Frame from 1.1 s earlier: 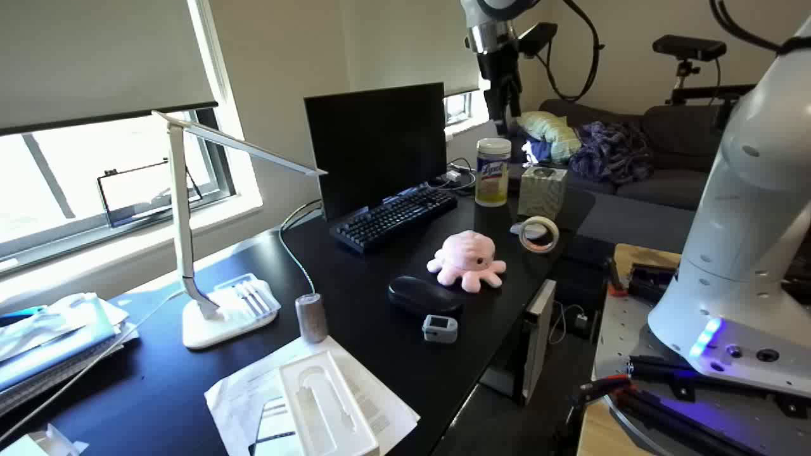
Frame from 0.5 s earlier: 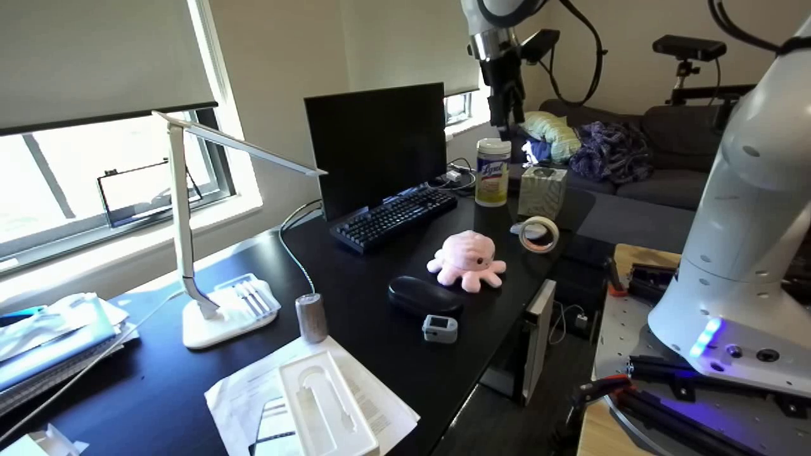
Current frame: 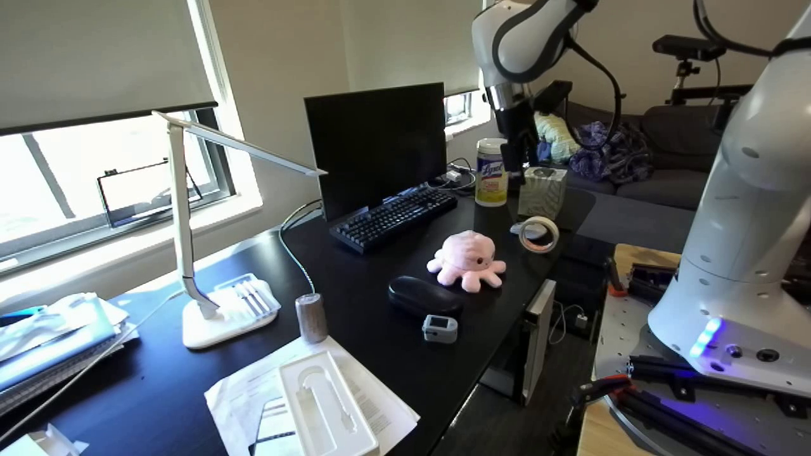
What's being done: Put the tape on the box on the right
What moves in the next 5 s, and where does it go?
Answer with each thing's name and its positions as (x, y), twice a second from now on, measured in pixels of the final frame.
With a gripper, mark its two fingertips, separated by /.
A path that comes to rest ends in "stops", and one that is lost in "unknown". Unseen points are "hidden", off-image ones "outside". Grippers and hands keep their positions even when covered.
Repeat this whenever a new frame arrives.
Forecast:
roll of masking tape: (539, 234) (539, 234) (539, 234) (539, 233) (541, 225) (542, 202) (541, 148) (543, 147) (554, 151) (556, 158) (550, 157)
gripper: (535, 166)/(522, 184) (551, 187)/(535, 204) (551, 203)/(535, 219) (537, 219)/(525, 233) (532, 228)/(528, 234) (536, 199)/(532, 203) (539, 141)/(532, 144) (545, 137)/(537, 140) (559, 145)/(550, 150) (559, 151)/(551, 156) (553, 148)/(546, 154)

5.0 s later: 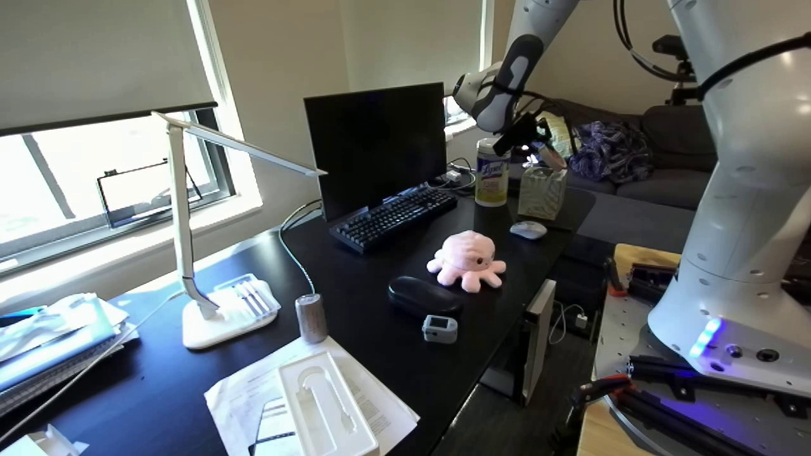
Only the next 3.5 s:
roll of masking tape: (550, 157) (544, 161) (545, 168) (552, 170) stops
patterned tissue box: (541, 193) (541, 193) (547, 195) (555, 198) stops
gripper: (553, 148)/(546, 154) (543, 150)/(538, 157) (542, 159)/(537, 167) (556, 160)/(550, 173) (554, 146)/(540, 170) (541, 142)/(521, 167) (513, 142)/(487, 167) (483, 137)/(456, 160)

